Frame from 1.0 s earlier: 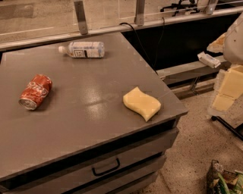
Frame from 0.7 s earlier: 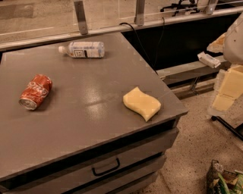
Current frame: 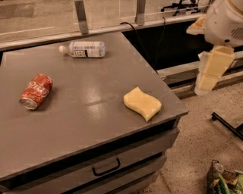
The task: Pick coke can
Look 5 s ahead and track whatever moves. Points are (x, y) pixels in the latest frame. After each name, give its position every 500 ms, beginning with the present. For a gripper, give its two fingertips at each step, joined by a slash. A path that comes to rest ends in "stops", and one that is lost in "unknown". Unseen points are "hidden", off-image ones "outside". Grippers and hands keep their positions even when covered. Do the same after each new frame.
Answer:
red coke can: (36, 92) (36, 92) (36, 92) (36, 92) (36, 92) (36, 92) (36, 92) (36, 92) (36, 92) (38, 95) (39, 97)
robot gripper: (187, 31)/(201, 94) (147, 14)/(175, 74) (107, 11)/(146, 65) (70, 15)/(116, 63) (39, 20)/(88, 63) (27, 24)/(76, 67) (25, 25)/(75, 67) (18, 44)/(70, 75) (16, 66)/(70, 86) (24, 78)/(63, 92) (32, 91)/(56, 98)

